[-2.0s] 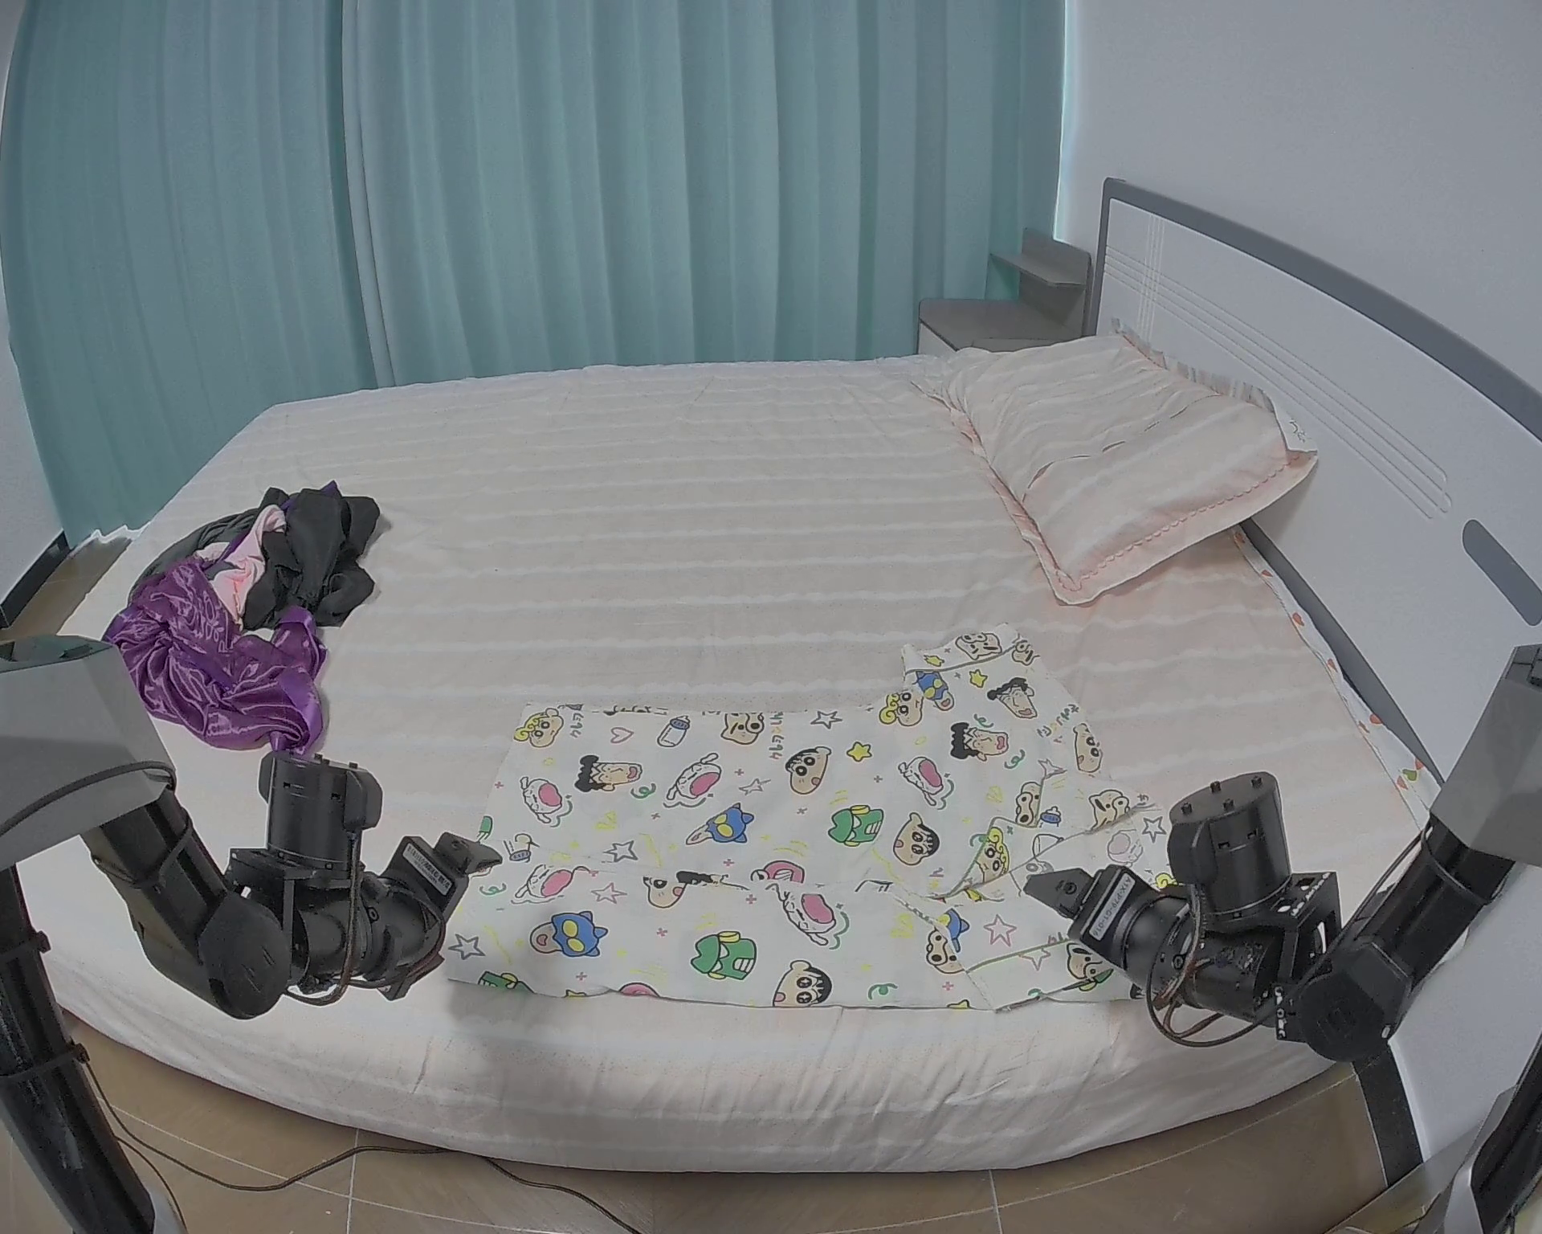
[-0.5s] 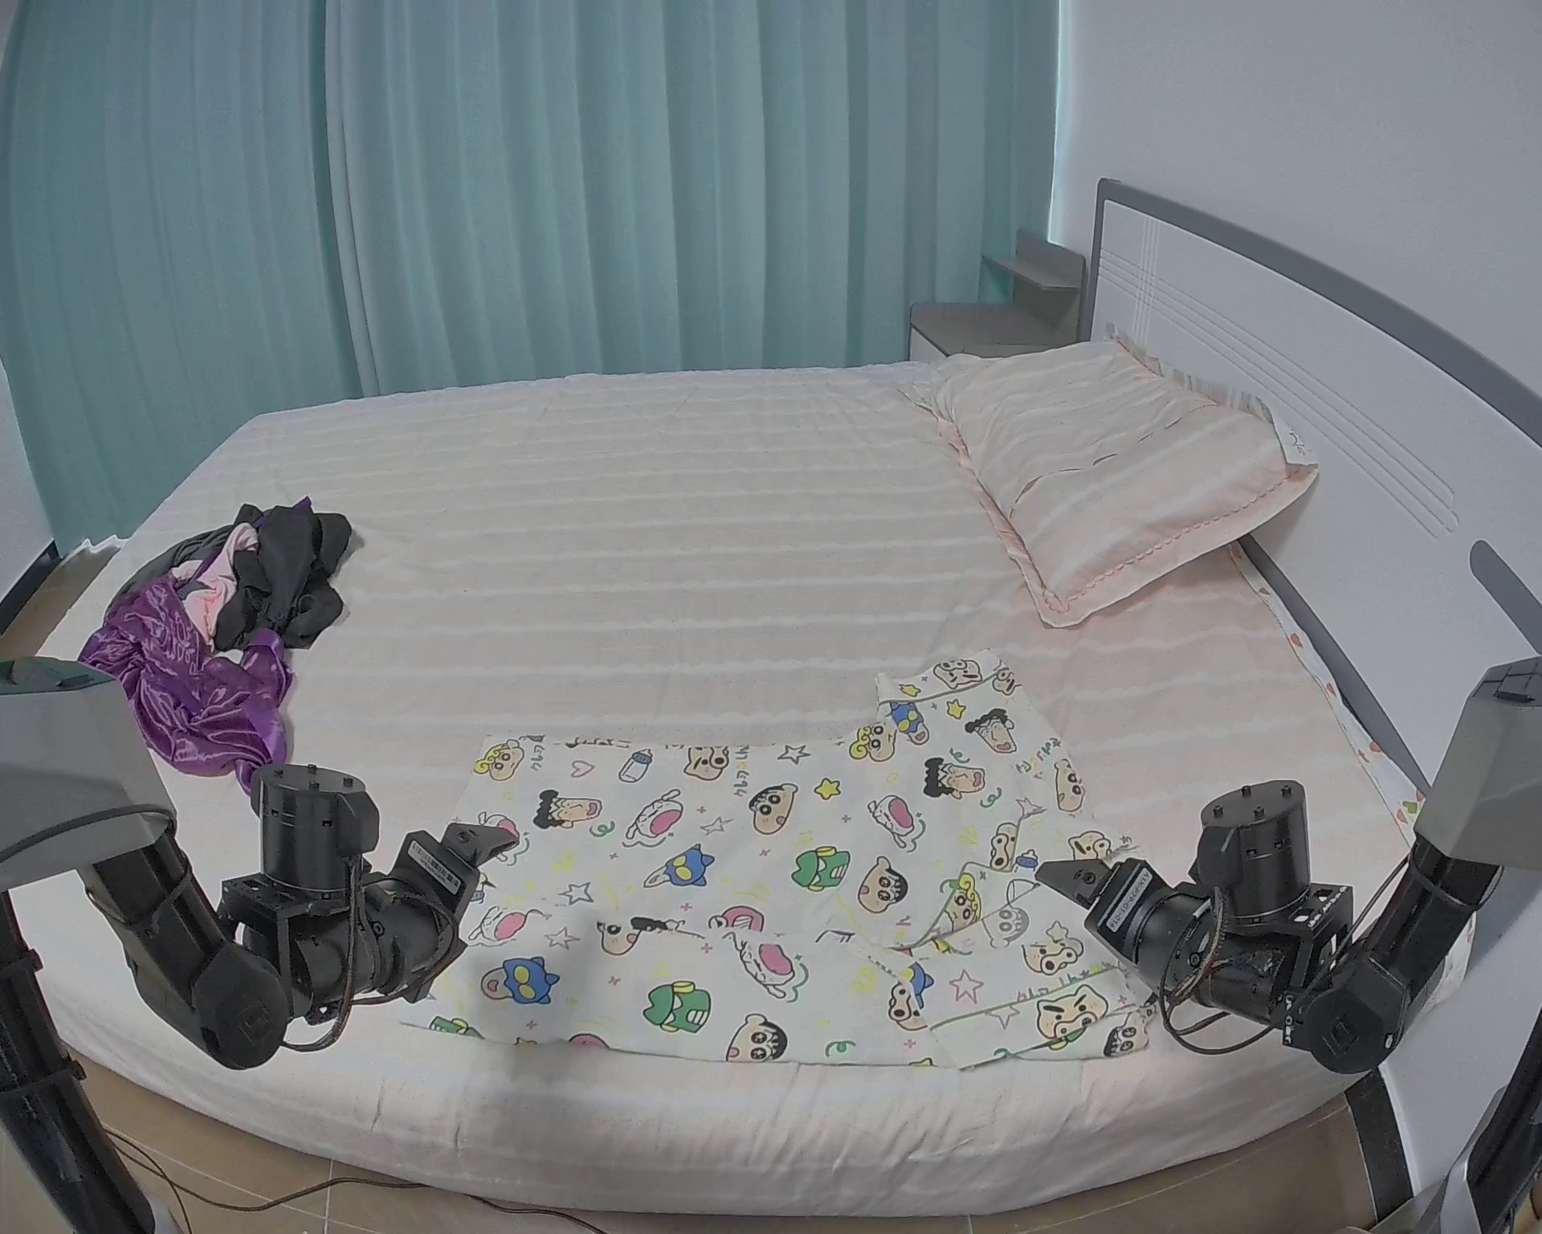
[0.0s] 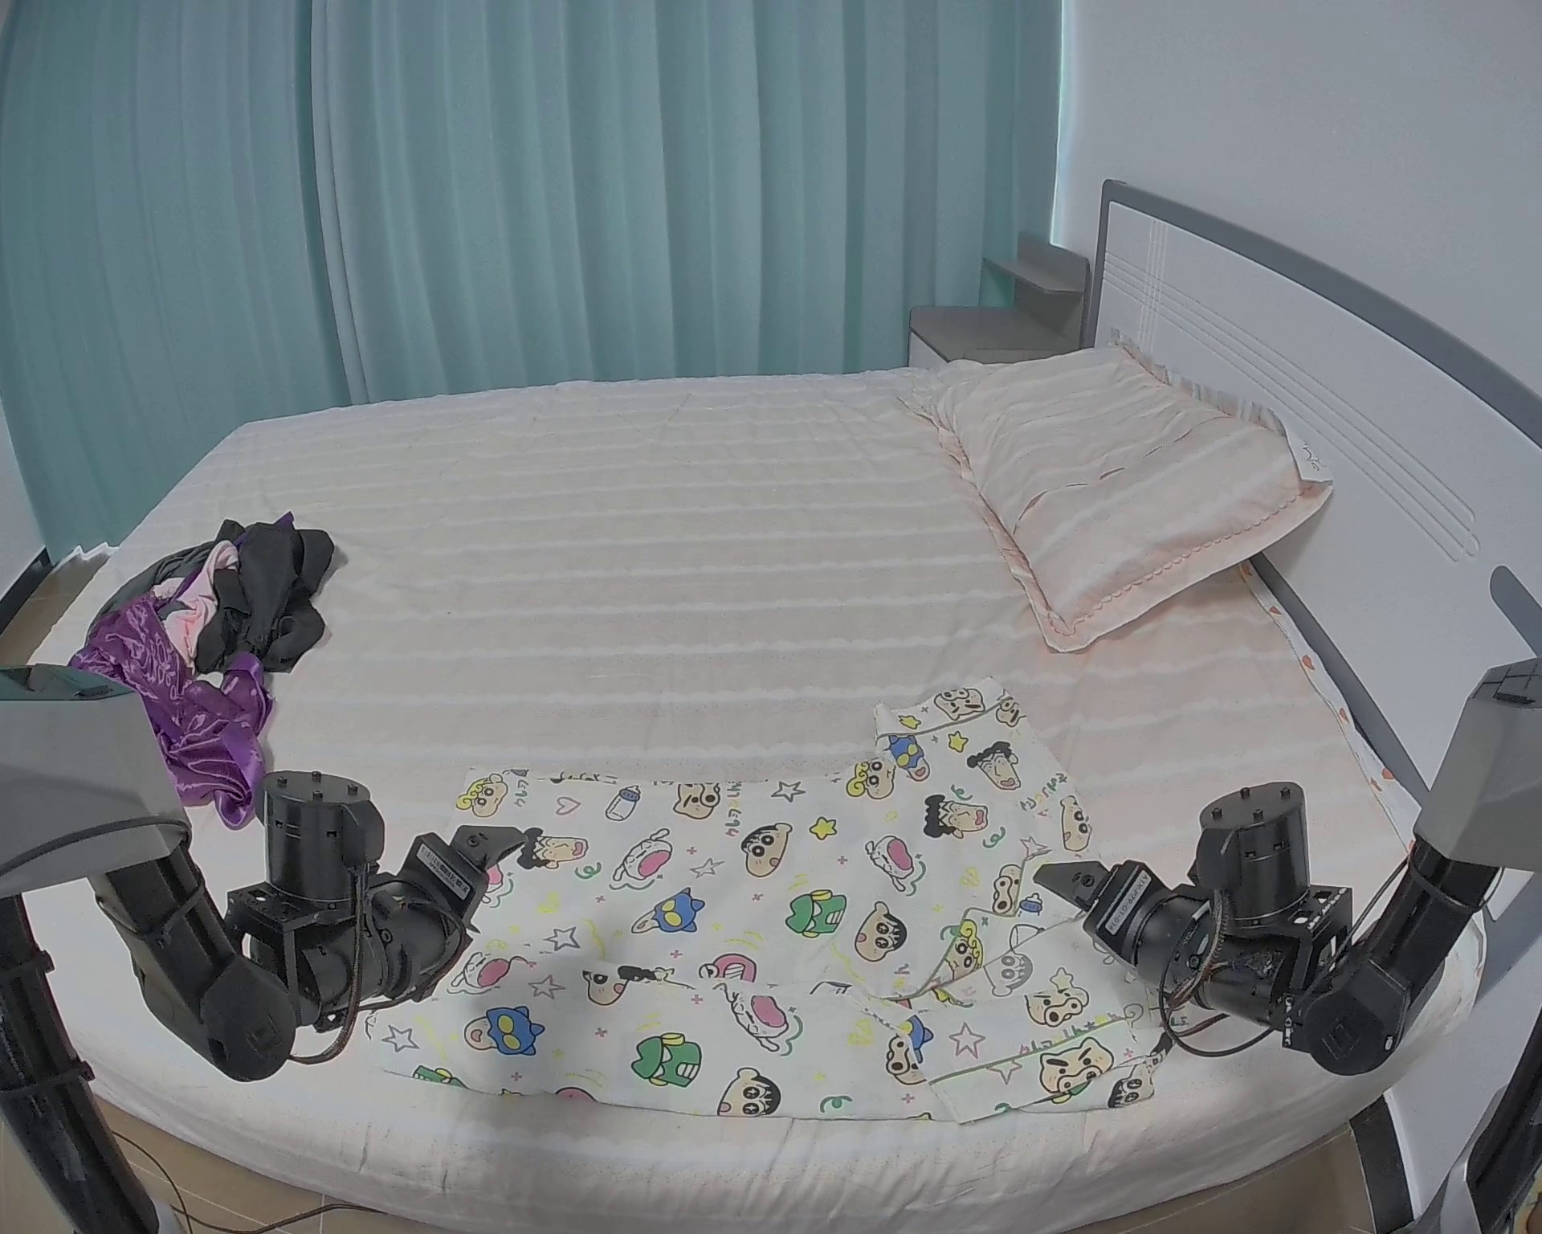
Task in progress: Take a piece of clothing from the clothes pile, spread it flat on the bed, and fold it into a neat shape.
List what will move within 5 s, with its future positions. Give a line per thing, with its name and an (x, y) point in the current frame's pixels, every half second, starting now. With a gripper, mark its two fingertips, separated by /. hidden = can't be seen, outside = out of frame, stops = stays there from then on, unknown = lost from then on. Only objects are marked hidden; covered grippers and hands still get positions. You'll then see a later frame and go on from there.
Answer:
white cartoon-print pajama shirt: (790, 928) (811, 928) (854, 931) (891, 937) stops
robot's left gripper: (467, 934)/(519, 839) (457, 944)/(513, 853) (444, 953)/(502, 866) (442, 980)/(535, 941) (472, 1009)/(569, 1013) (483, 1011)/(577, 1014) (497, 1012)/(588, 1017) (520, 1039)/(525, 1040) (504, 1064)/(530, 1066) (461, 1038)/(556, 1041) (453, 977)/(540, 958)
robot's right gripper: (1043, 875)/(1116, 943) (1047, 867)/(1119, 937) (1049, 868)/(1121, 937) (1035, 907)/(1114, 966) (998, 970)/(1087, 1016) (991, 980)/(1080, 1024) (991, 981)/(1079, 1025) (990, 979)/(1078, 1023) (990, 978)/(1078, 1023) (1077, 945)/(1160, 979) (1148, 982)/(1219, 994)

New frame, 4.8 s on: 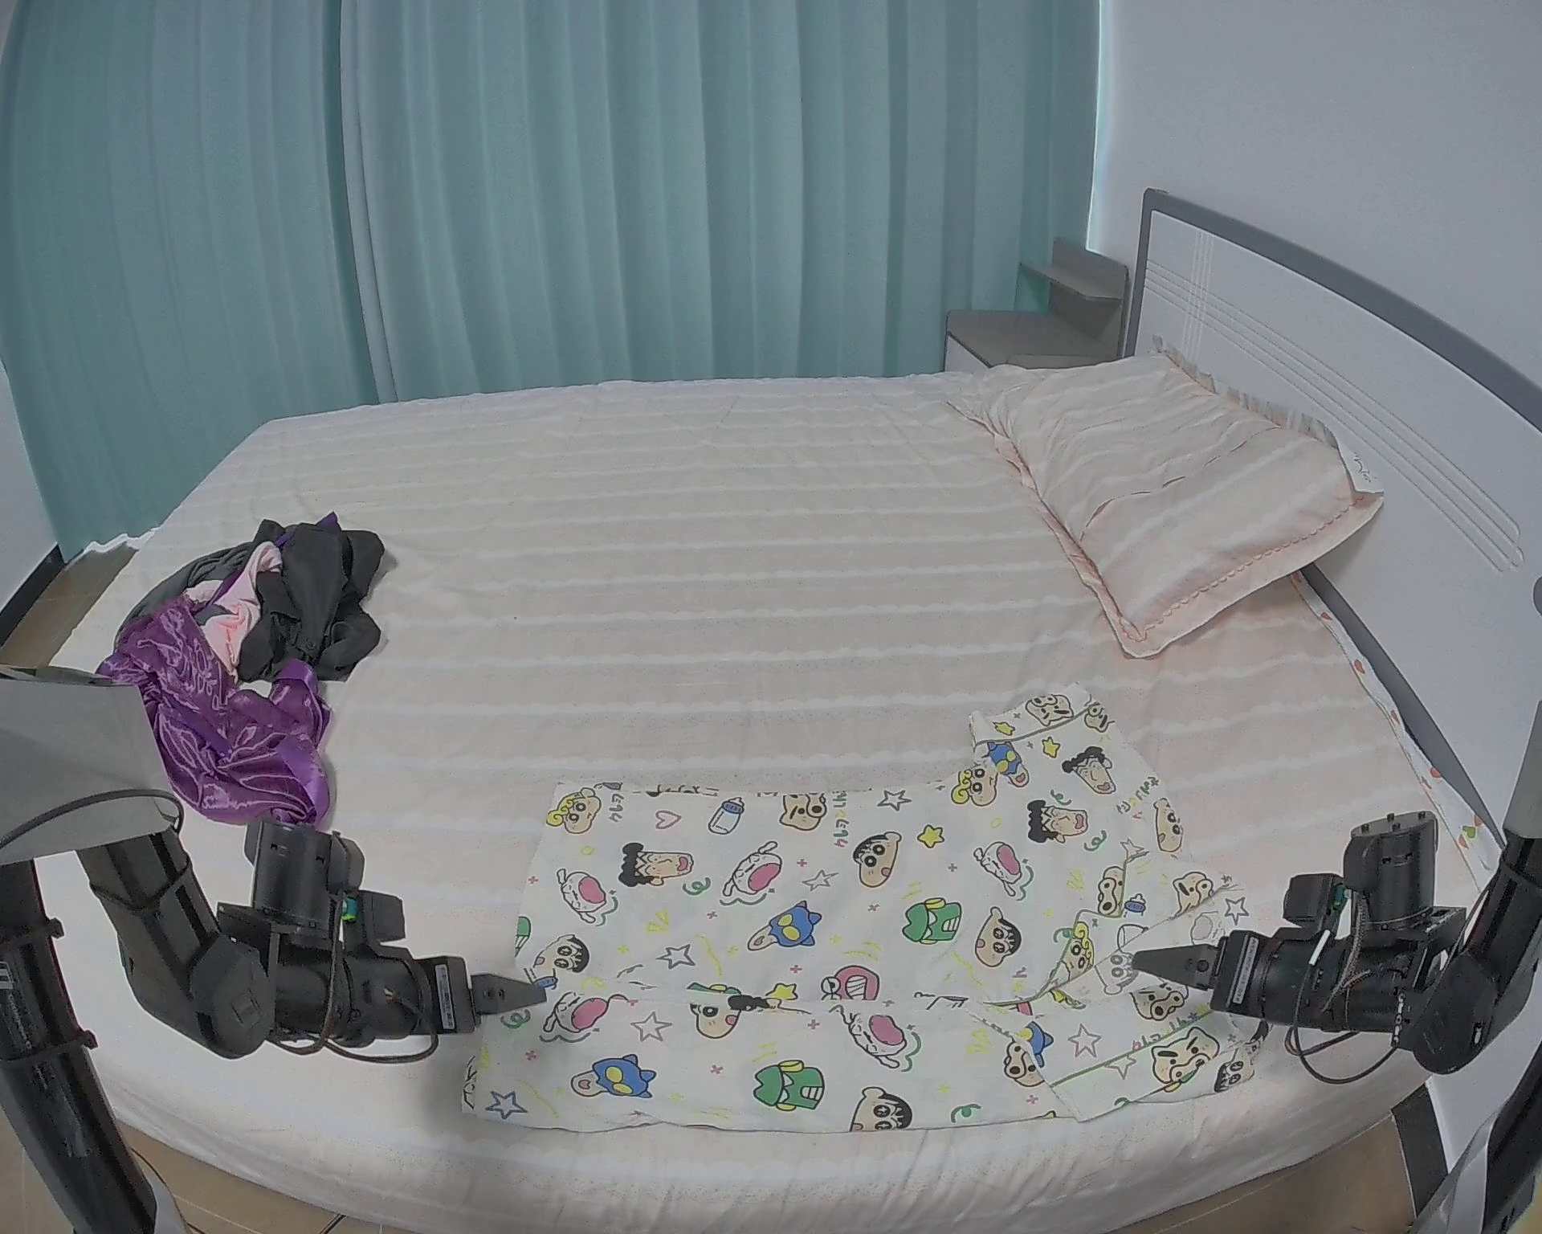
white cartoon-print pajama shirt: (889, 942) (889, 942) (889, 942) (888, 941) (887, 940) (887, 940) (887, 940) (892, 958) (874, 972) (828, 979) (810, 986)
robot's left gripper: (449, 1002)/(540, 994) (463, 979)/(549, 960) (484, 989)/(572, 974) (481, 991)/(572, 977) (484, 1000)/(575, 989) (479, 1005)/(570, 991) (423, 993)/(502, 955) (410, 976)/(480, 922) (415, 996)/(487, 944) (406, 961)/(480, 910) (410, 823)/(483, 765)
robot's right gripper: (1137, 960)/(1209, 980) (1158, 981)/(1223, 990) (1151, 1016)/(1208, 1023) (1175, 1019)/(1178, 1019) (1187, 972)/(1190, 973) (1166, 970)/(1200, 979) (1187, 908)/(1236, 941) (1192, 893)/(1241, 926) (1190, 891)/(1239, 925) (1188, 892)/(1237, 925) (1175, 889)/(1230, 925)

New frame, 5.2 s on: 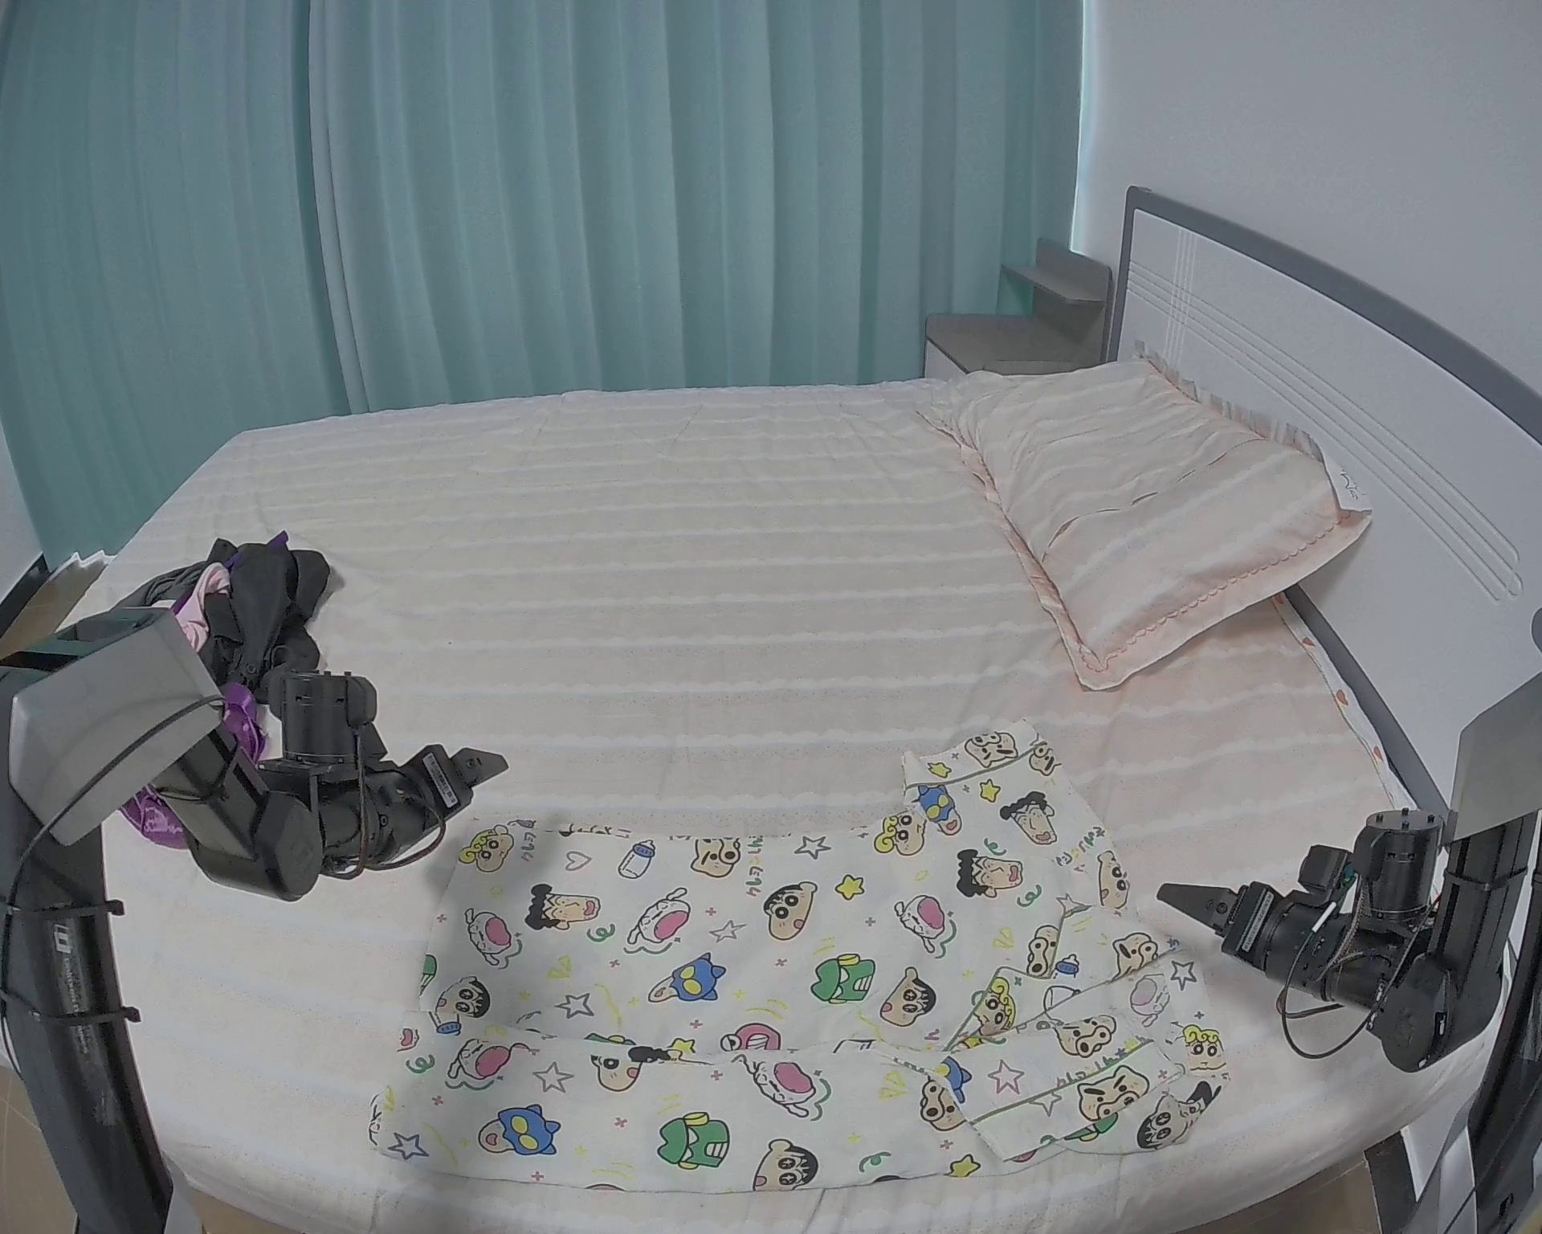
robot's left gripper: (428, 819)/(500, 766) (462, 853)/(532, 806) (506, 840)/(519, 831) (495, 820)/(498, 818) (489, 824)/(492, 822) (490, 827)/(493, 825) (487, 810)/(490, 808) (482, 787)/(485, 784) (484, 795)/(487, 793) (485, 808)/(488, 805) (473, 781)/(476, 779)
robot's right gripper: (1164, 891)/(1221, 927) (1145, 901)/(1203, 934) (1148, 884)/(1208, 918) (1106, 785)/(1169, 825) (1035, 762)/(1103, 797) (996, 794)/(1050, 815) (1052, 776)/(1055, 777) (1057, 771)/(1060, 772) (1023, 777)/(1081, 803) (1030, 815)/(1036, 817) (1055, 780)/(1058, 781)

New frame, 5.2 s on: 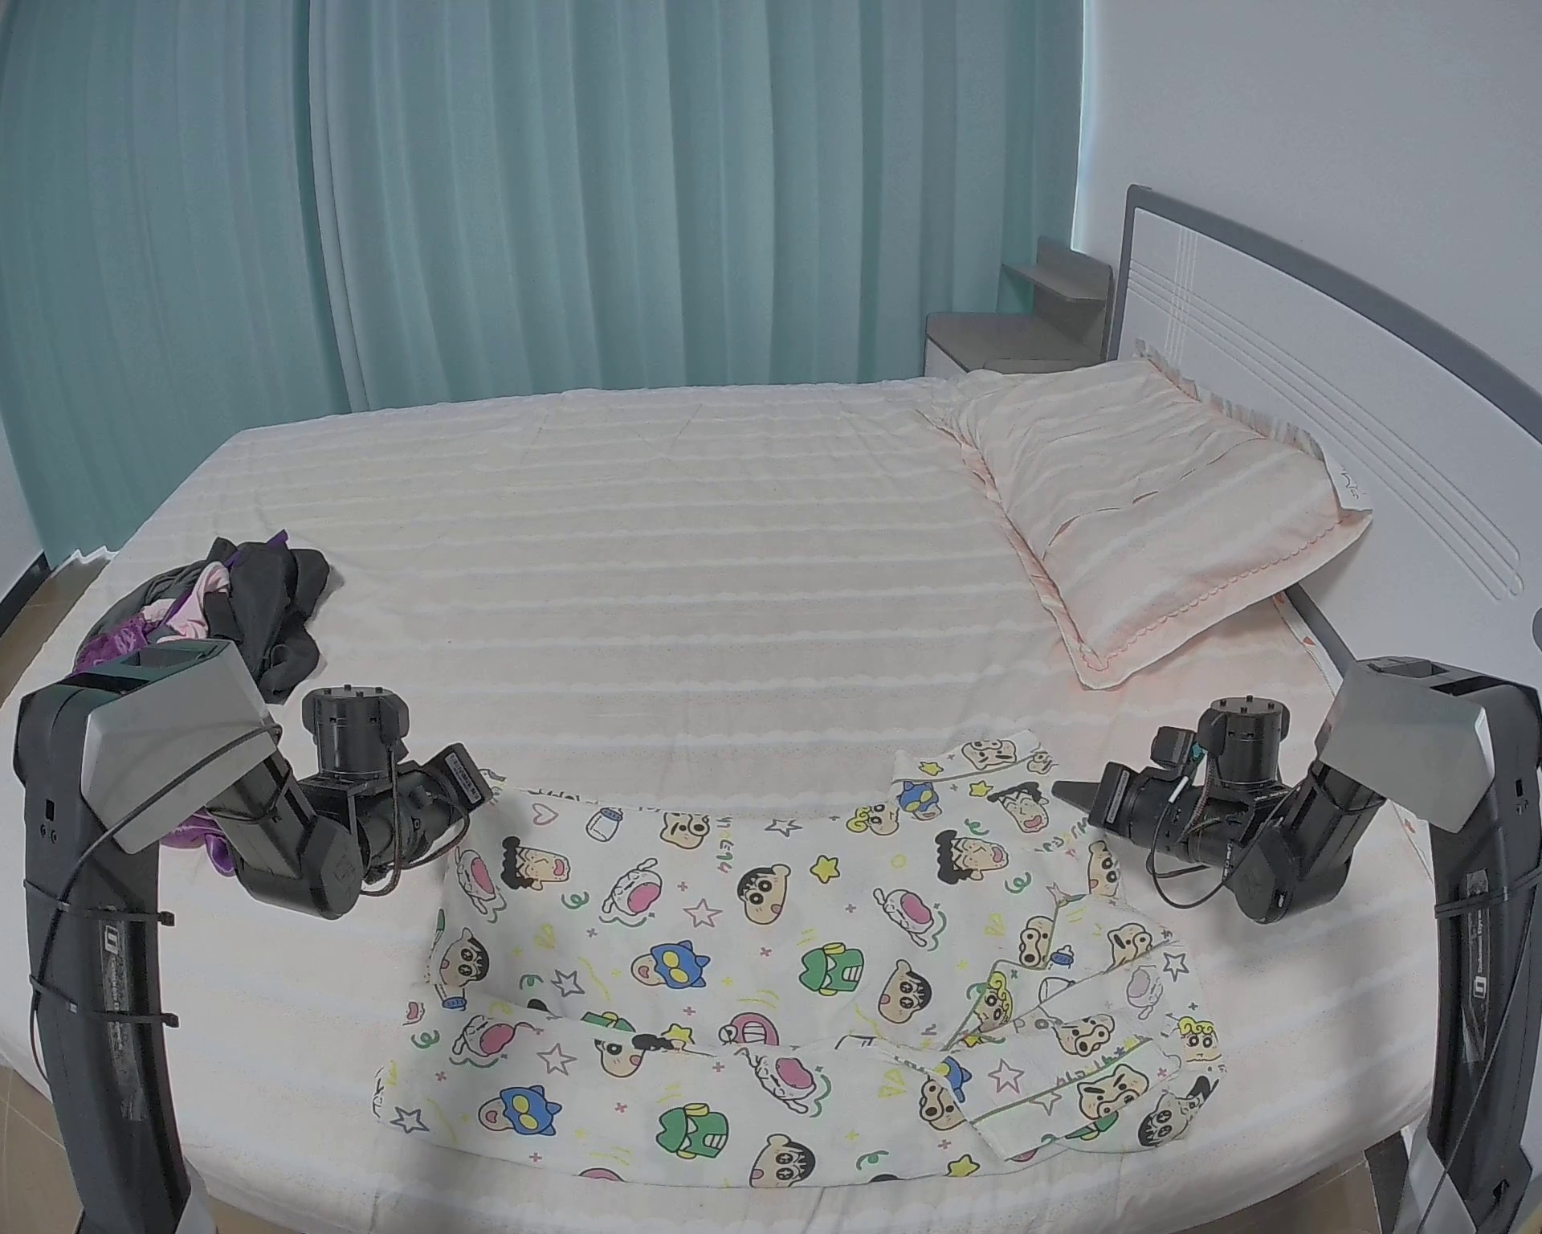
white cartoon-print pajama shirt: (798, 976) (800, 981) (805, 1020) (810, 1046) stops
robot's left gripper: (471, 782)/(474, 780) (460, 798)/(463, 795) (455, 885)/(460, 884) (454, 951)/(459, 950) (432, 950)/(436, 949) (431, 951)/(436, 950) (433, 946)/(437, 946) (434, 941)/(438, 940) (437, 954)/(441, 953) stops
robot's right gripper: (1059, 786)/(1061, 788) (1079, 804)/(1081, 805) (1096, 902)/(1098, 902) (1109, 980)/(1111, 979) (1135, 970)/(1138, 970) (1096, 962)/(1142, 975) (1079, 950)/(1097, 956) (1130, 940)/(1132, 941) (1127, 957)/(1136, 961) (1110, 928)/(1151, 957) (1111, 908)/(1153, 941)

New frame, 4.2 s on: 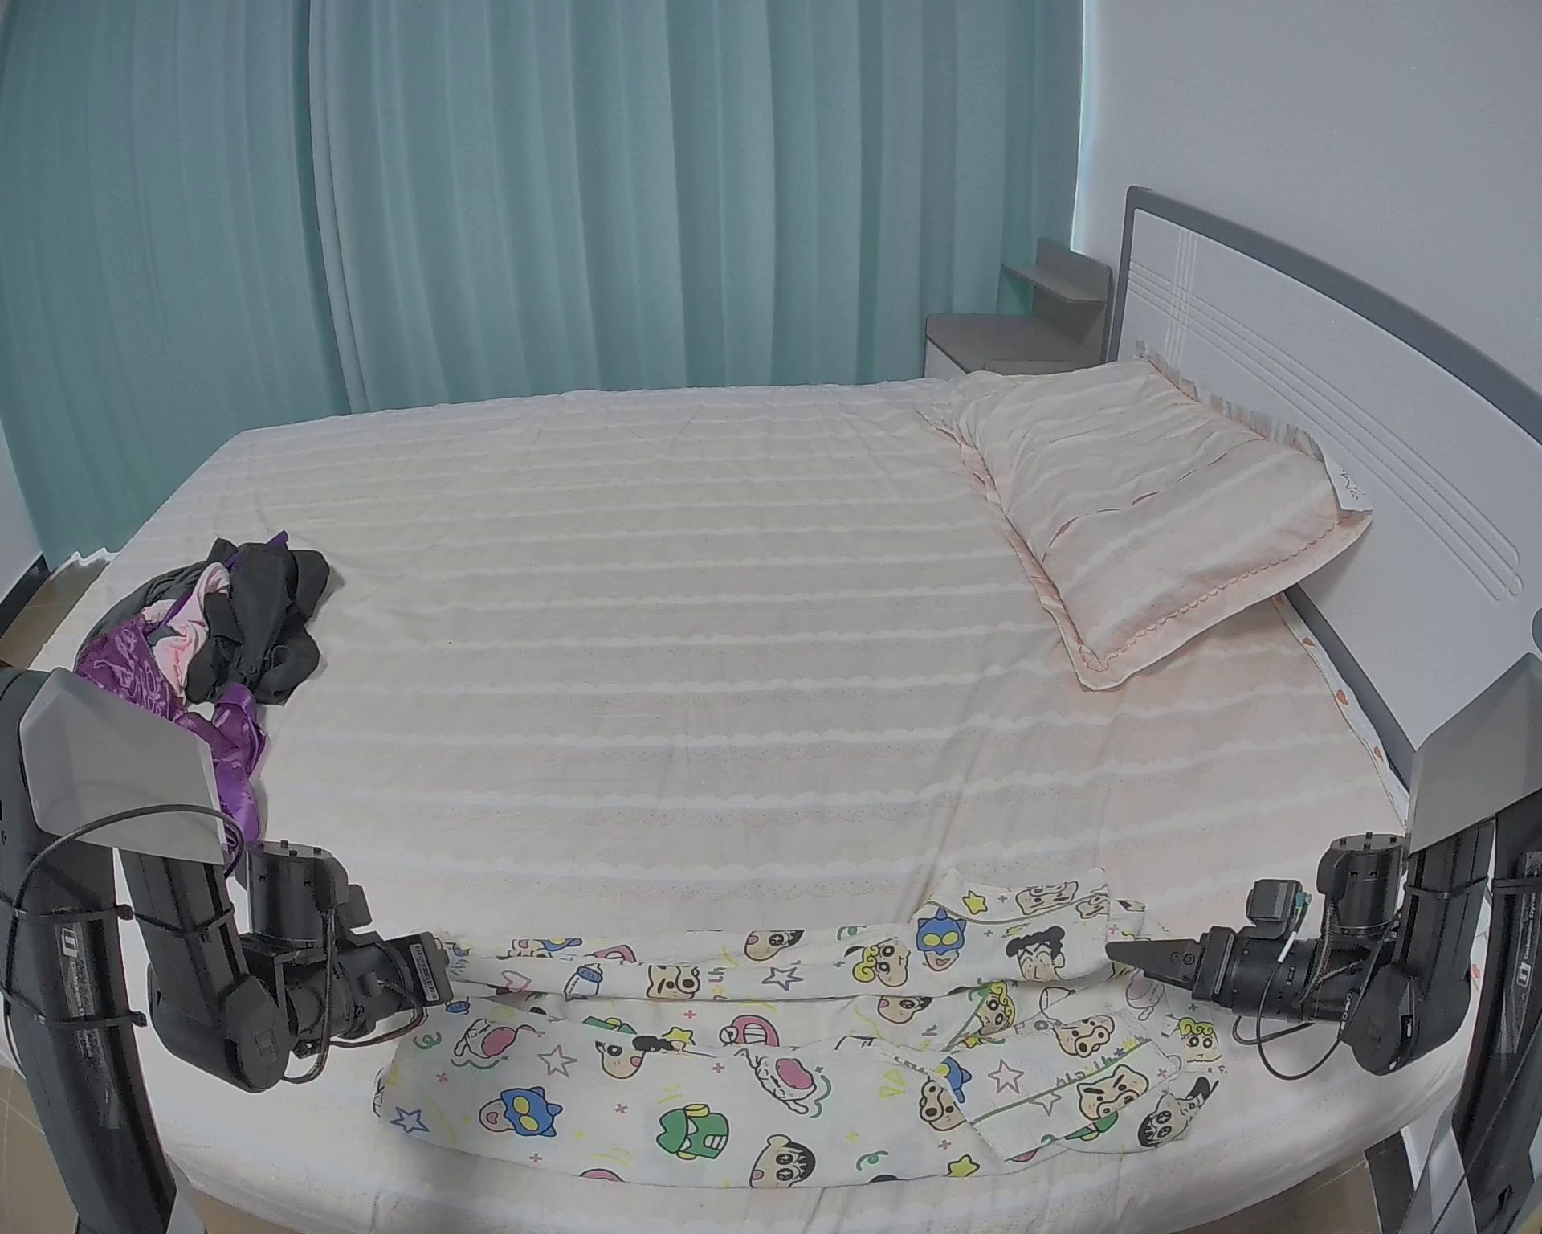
robot's left gripper: (438, 956)/(443, 955) (440, 957)/(444, 956) (440, 958)/(444, 957) (440, 959)/(444, 958) (440, 954)/(444, 954) (440, 930)/(444, 929) (441, 933)/(445, 932) (448, 961)/(455, 960) (386, 984)/(472, 964) (334, 951)/(383, 883) (400, 886)/(440, 795)
robot's right gripper: (1109, 949)/(1148, 969) (1110, 912)/(1150, 944) (1110, 906)/(1152, 939) (1119, 902)/(1160, 937) (1055, 915)/(1102, 950) (1090, 931)/(1093, 933) (1116, 961)/(1118, 963) (1116, 1008)/(1118, 1009) (1090, 992)/(1144, 1015) (1149, 932)/(1200, 965) (1134, 858)/(1192, 899)

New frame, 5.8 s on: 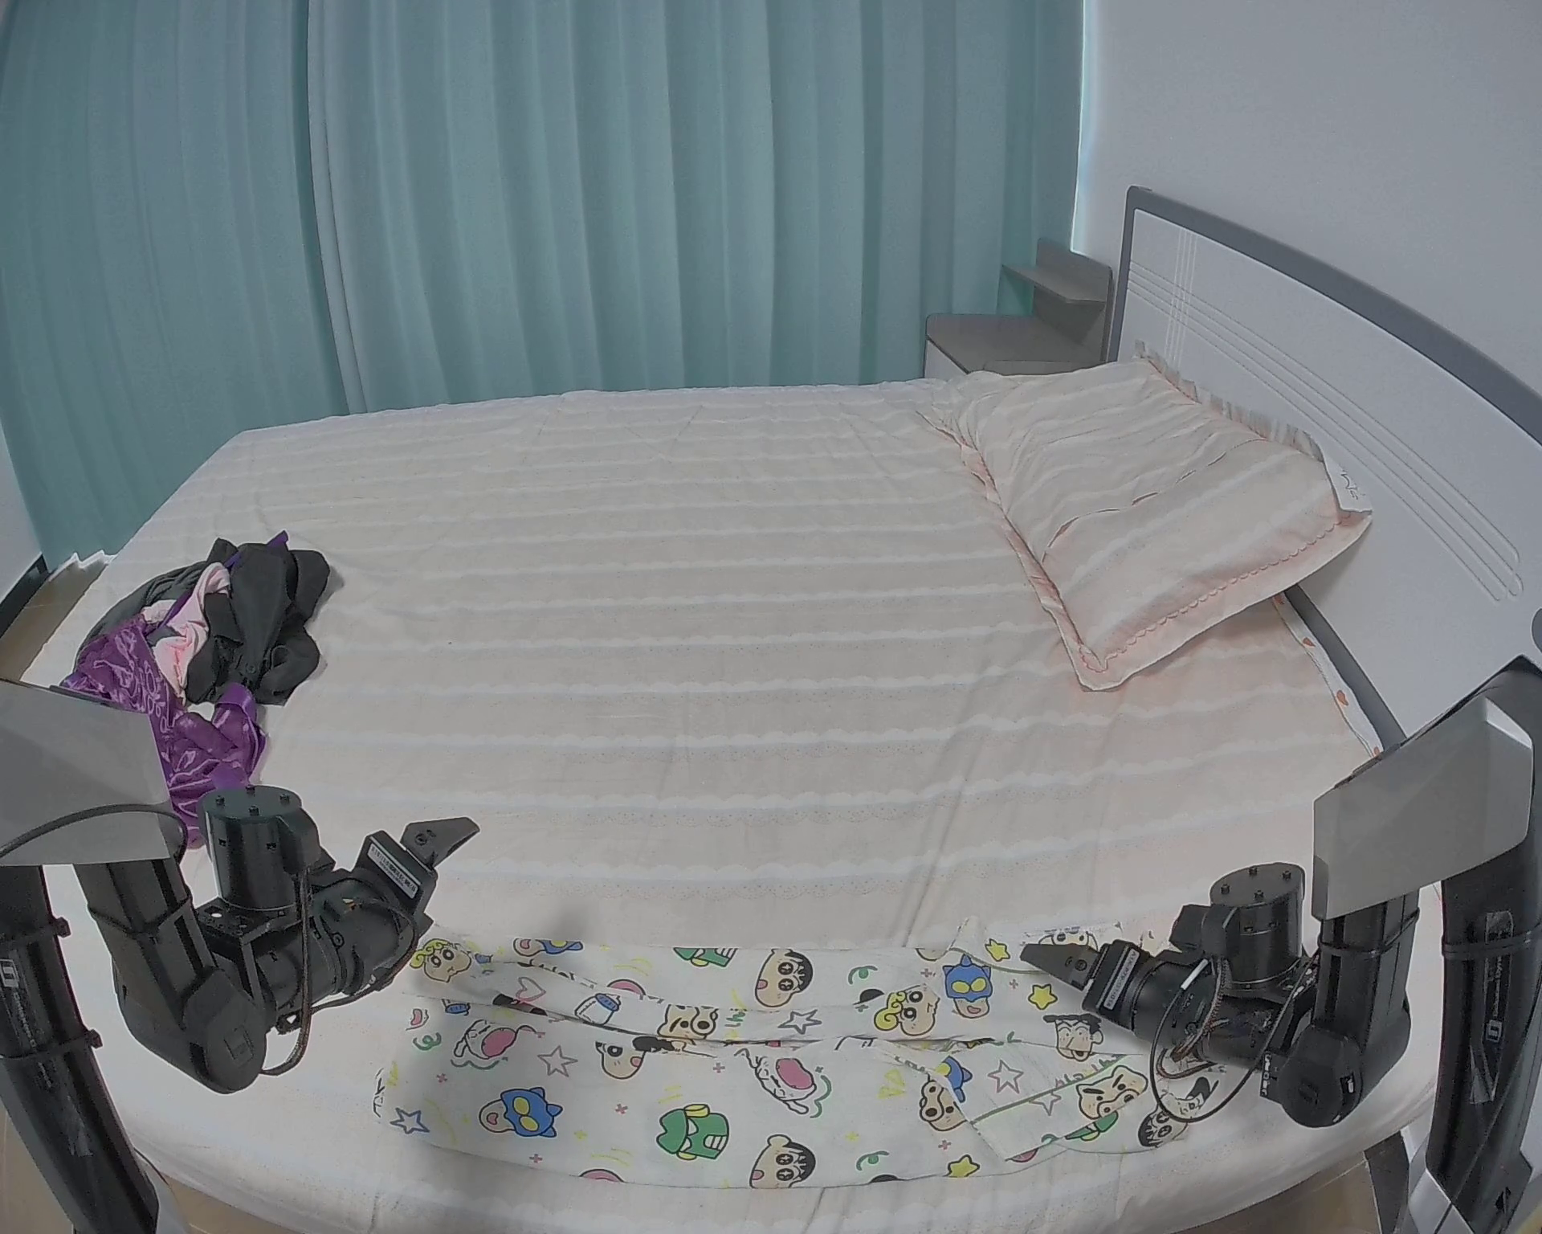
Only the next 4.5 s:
white cartoon-print pajama shirt: (802, 1056) (802, 1053) (798, 998) (798, 991) (817, 996) stops
robot's left gripper: (429, 917)/(473, 829) (430, 931)/(479, 847) (436, 943)/(488, 861) (435, 944)/(487, 862) (441, 954)/(495, 873) stops
robot's right gripper: (1030, 950)/(1099, 991) (1103, 871)/(1160, 935) (1121, 876)/(1175, 941) (1095, 933)/(1159, 989) (1071, 998)/(1145, 1044) (1080, 1001)/(1153, 1051) (1121, 1027)/(1127, 1031) (1119, 1051)/(1123, 1053) (1112, 1070)/(1122, 1074) (1074, 1036)/(1158, 1072)

